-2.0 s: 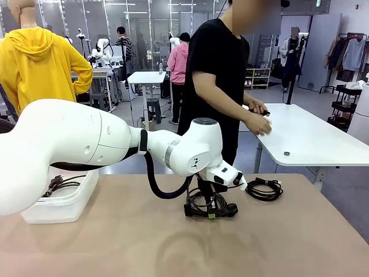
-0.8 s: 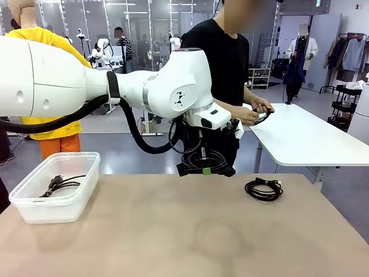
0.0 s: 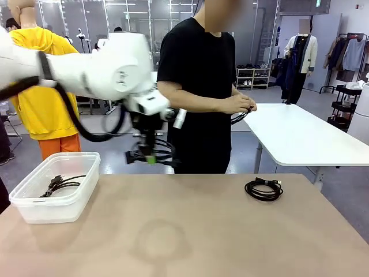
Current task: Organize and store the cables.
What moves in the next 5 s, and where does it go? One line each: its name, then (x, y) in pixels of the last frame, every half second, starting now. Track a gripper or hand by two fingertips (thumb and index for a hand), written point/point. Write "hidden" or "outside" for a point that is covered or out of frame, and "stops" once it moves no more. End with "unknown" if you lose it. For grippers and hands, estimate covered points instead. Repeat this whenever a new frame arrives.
coiled black power cord: (153, 153) (103, 146) (87, 148) (89, 149) (63, 153) (59, 164) (64, 175) (62, 185) stops
large coiled black USB cable: (240, 115) (235, 113) (235, 111) (238, 110) (240, 111) (240, 113) (241, 113) (243, 113) (243, 111) (242, 110) (246, 108)
hand on the left: (250, 102)/(251, 107) (244, 102)/(247, 109) (242, 104)/(245, 111) (248, 103)/(250, 110) (251, 101)/(252, 107) (251, 102)/(253, 108) (252, 101)/(255, 107) (254, 98)/(256, 103) (254, 93)/(257, 100) stops
hand on the right: (248, 106)/(253, 110) (244, 106)/(248, 112) (243, 106)/(247, 112) (247, 103)/(251, 110) (248, 98)/(252, 105) (248, 96)/(252, 102) (248, 96)/(254, 101) (250, 94)/(257, 99) (251, 93)/(258, 99) (252, 93)/(258, 99) (254, 90)/(260, 94)
robot's left gripper: (159, 162)/(159, 160) (93, 155)/(95, 152) (84, 160)/(86, 157) (84, 159)/(87, 155) (49, 162)/(52, 159) (53, 175)/(55, 172) (57, 184)/(62, 176) (54, 181)/(61, 169) (49, 180)/(59, 163) stops

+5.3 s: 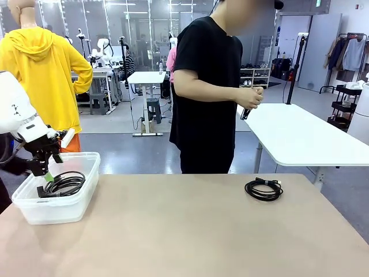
large coiled black USB cable: (248, 107) (250, 104) (251, 102) (256, 112) (248, 133) (232, 182) (225, 225) (228, 230) stops
hand on the left: (258, 92)/(261, 99) (264, 89)/(265, 95) (258, 88)/(259, 96) (249, 107)/(250, 114) (238, 131)/(236, 138) (223, 175)/(222, 175) (219, 206)/(219, 202) (219, 196)/(215, 200) (214, 178)/(212, 183) (208, 167)/(208, 173) (187, 173)/(183, 179)
hand on the right: (255, 89)/(261, 92) (260, 89)/(267, 92) (259, 90)/(265, 95) (259, 107)/(268, 112) (256, 128)/(263, 132) (253, 143)/(256, 147) (253, 149)/(253, 154) (250, 154)/(251, 158) (247, 159)/(249, 164) (244, 164)/(246, 169) (250, 166)/(251, 171)
robot's left gripper: (50, 180)/(60, 163) (50, 180)/(60, 163) (39, 168)/(48, 151) (15, 181)/(20, 165) outside outside stops
robot's right gripper: outside outside outside outside outside outside outside outside outside (350, 166)/(361, 193) (339, 165)/(353, 195)

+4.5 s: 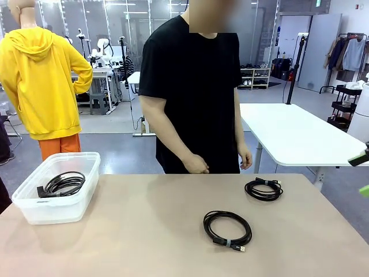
hand on the left: (208, 167)/(208, 173) (187, 173)/(183, 179) (195, 171)/(191, 175) (190, 165)/(186, 167) (180, 168)/(176, 170) (170, 169)/(165, 171) (171, 170)/(166, 171) (175, 172)/(171, 173) (176, 171)/(172, 173) (174, 170)/(169, 171) (172, 169)/(167, 170)
hand on the right: (244, 164)/(246, 169) (250, 166)/(251, 171) (257, 170)/(259, 173) (251, 171)/(254, 174) (245, 170)/(247, 174) (234, 171)/(238, 174) (238, 168)/(241, 172) outside outside outside outside
robot's right gripper: (350, 166)/(361, 193) (339, 165)/(353, 195) (339, 168)/(354, 197) (339, 167)/(353, 197) (338, 167)/(353, 197) (279, 184)/(295, 215) (246, 202)/(259, 232) (241, 220)/(249, 248) (236, 223)/(239, 249) (230, 224)/(232, 249) (230, 241)/(230, 244)

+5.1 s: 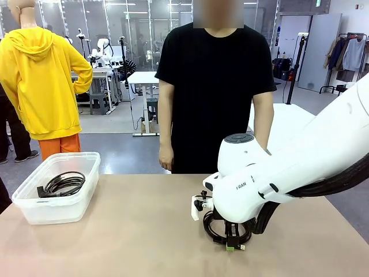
large coiled black USB cable: (228, 228) (225, 224) (223, 215) (221, 205) (219, 200) (217, 201) (182, 204) (152, 213) (146, 225) (146, 231) (146, 231)
hand on the left: (171, 168)/(167, 170) (173, 169)/(169, 171) (170, 170)/(165, 172) (164, 171)/(160, 173) (159, 172)/(154, 174) (152, 172)/(147, 174) (154, 173)/(149, 175) outside outside outside outside
robot's right gripper: (229, 241)/(230, 245) (228, 239)/(229, 243) (227, 220)/(227, 224) (225, 209)/(225, 213) (225, 211)/(225, 215) (223, 212)/(223, 216) (183, 212)/(184, 216) (150, 226)/(150, 230) (148, 235)/(148, 247) (148, 232)/(147, 252) (150, 219)/(148, 243)

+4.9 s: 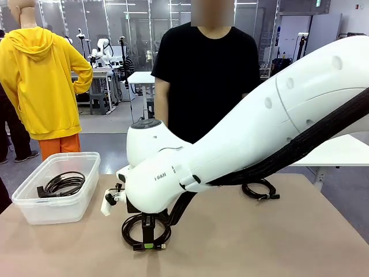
hand on the left: outside (149, 160)/(145, 164) (138, 164)/(134, 167) (143, 168)/(140, 170) (152, 167)/(148, 169) (157, 168)/(153, 170) (157, 166)/(153, 169) (155, 162)/(151, 166) (154, 161)/(150, 167) outside outside
hand on the right: outside outside (195, 169)/(198, 173) (201, 166)/(204, 170) (210, 165)/(213, 169) (215, 166)/(217, 170) (215, 166)/(217, 170) (213, 166)/(214, 170) stops
robot's left gripper: outside outside/(2, 163) (46, 200)/(57, 172) (93, 205)/(101, 178) (97, 205)/(105, 178) (98, 205)/(106, 178) (132, 223)/(133, 200) (145, 231)/(144, 210) (146, 244)/(146, 221) (147, 250)/(147, 227) (147, 251)/(148, 228)
robot's right gripper: (149, 222)/(147, 247) (169, 199)/(166, 222) (227, 192)/(224, 217) (274, 172)/(274, 193) (280, 170)/(280, 191) (281, 170)/(281, 191) (322, 178)/(328, 199) (328, 184)/(337, 208) stops

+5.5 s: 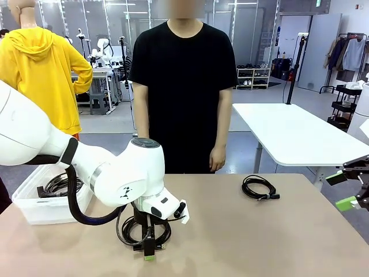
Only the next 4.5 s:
large coiled black USB cable: (146, 231) (147, 230) (148, 223) (145, 209) (146, 208) (144, 207) (133, 183) (84, 151) (47, 148) (60, 168)
robot's left gripper: (149, 257)/(149, 237) (153, 252)/(152, 239) (151, 236)/(151, 232) (146, 218)/(146, 216) (144, 212)/(144, 211) (144, 213)/(144, 213) (129, 184)/(129, 184) (70, 148)/(70, 148) (36, 147)/(36, 147) (52, 166)/(52, 166)

